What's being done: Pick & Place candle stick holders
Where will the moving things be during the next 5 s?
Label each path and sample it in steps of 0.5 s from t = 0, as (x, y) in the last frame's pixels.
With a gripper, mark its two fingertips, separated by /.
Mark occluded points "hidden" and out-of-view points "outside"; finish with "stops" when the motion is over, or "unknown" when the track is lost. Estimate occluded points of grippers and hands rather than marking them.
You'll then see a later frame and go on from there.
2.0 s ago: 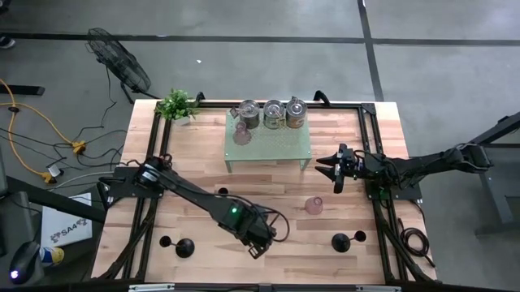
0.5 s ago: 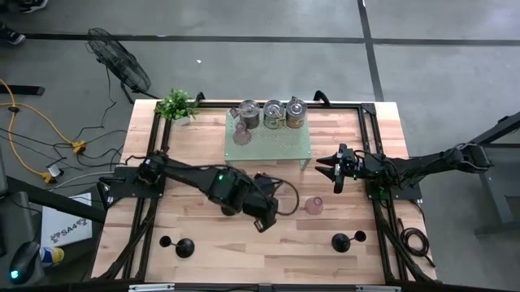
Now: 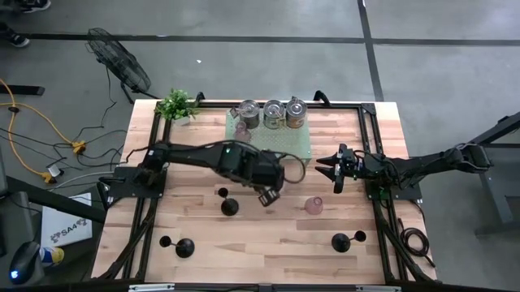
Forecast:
clear glass candle holder: hidden (271, 159) hidden hidden hidden hidden hidden hidden hidden hidden (263, 131)
robot's left gripper: (265, 177)/(266, 177) (262, 150)/(262, 151) (259, 133)/(259, 134) (261, 131)/(261, 132) (264, 129)/(264, 129) (263, 127)/(263, 127) (263, 127)/(263, 127) (264, 125)/(263, 129) (264, 123)/(262, 131) (260, 117)/(259, 126) (249, 122)/(250, 132)

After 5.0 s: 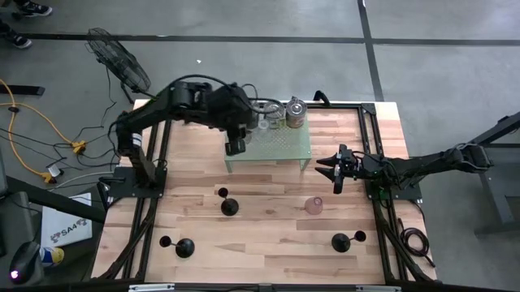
robot's left gripper: (249, 122)/(250, 132) (243, 130)/(244, 140) (237, 138)/(239, 147) (212, 143)/(215, 151) (201, 151)/(203, 158) (197, 152)/(199, 158) (184, 173)/(182, 177) (174, 186)/(174, 186) (172, 190)/(172, 190) (158, 219)/(158, 219) (163, 232)/(163, 232)

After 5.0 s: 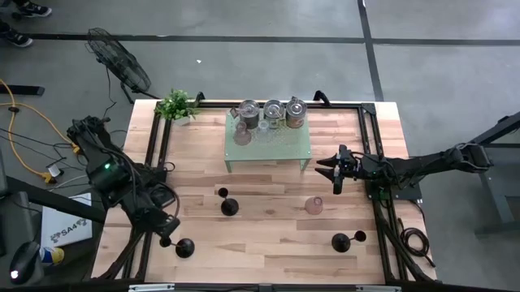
robot's left gripper: (163, 232)/(163, 232) (158, 234)/(165, 238) (157, 237)/(166, 242) (157, 237)/(165, 242) (156, 237)/(164, 242) (161, 241)/(161, 241) (164, 239)/(164, 240) (161, 237)/(167, 240) (159, 237)/(165, 240) (155, 237)/(161, 240) (155, 233)/(161, 236)

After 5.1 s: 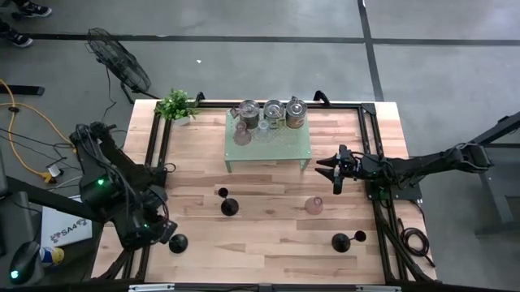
black metal candlestick holder: (171, 242) (171, 242) (171, 242) (171, 242) (171, 242) (171, 242) (171, 241) (174, 238) (183, 230) (195, 215) (203, 196)
robot's left gripper: (157, 229)/(163, 232) (164, 226)/(166, 232) (153, 236)/(153, 243) (148, 237)/(149, 244) (154, 237)/(155, 245) (163, 231)/(165, 244) (168, 230)/(170, 241) (172, 236)/(172, 237) (181, 223)/(181, 224) (195, 200)/(195, 200) (201, 183)/(201, 183)

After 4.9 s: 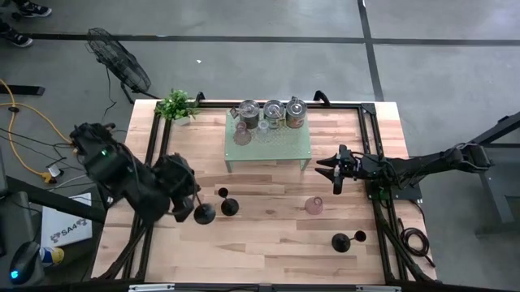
black metal candlestick holder: (201, 204) (214, 165) (232, 138) (243, 137) (253, 136) stops
robot's left gripper: (200, 188)/(200, 188) (209, 153)/(210, 153) (233, 130)/(233, 131) (251, 130)/(251, 130) (262, 131)/(262, 131) (265, 131)/(266, 131) (262, 131)/(262, 131) (261, 131)/(261, 131) (261, 129)/(261, 131) (257, 126)/(258, 131) (253, 126)/(254, 135)

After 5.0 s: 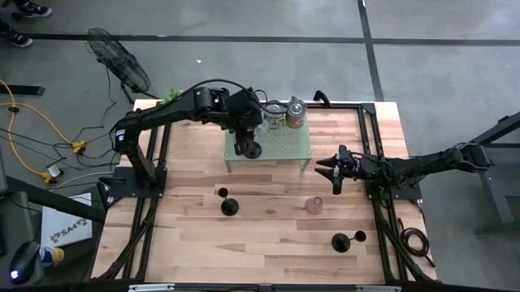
robot's left gripper: (253, 126)/(254, 135) (250, 123)/(252, 133) (244, 119)/(246, 129) (218, 117)/(221, 127) (206, 128)/(209, 138) (207, 164)/(206, 173) (206, 178)/(205, 186) (205, 177)/(206, 185) (212, 168)/(212, 176) (207, 163)/(206, 172) (204, 160)/(203, 169)
robot's right gripper: (314, 169)/(315, 163) (314, 169)/(315, 163) (314, 169)/(315, 163) (314, 169)/(315, 163) (314, 169)/(315, 163) (314, 169)/(315, 163) (314, 169)/(315, 163) (314, 169)/(315, 163) (314, 174)/(314, 169) (322, 175)/(324, 170) (328, 190)/(330, 185)

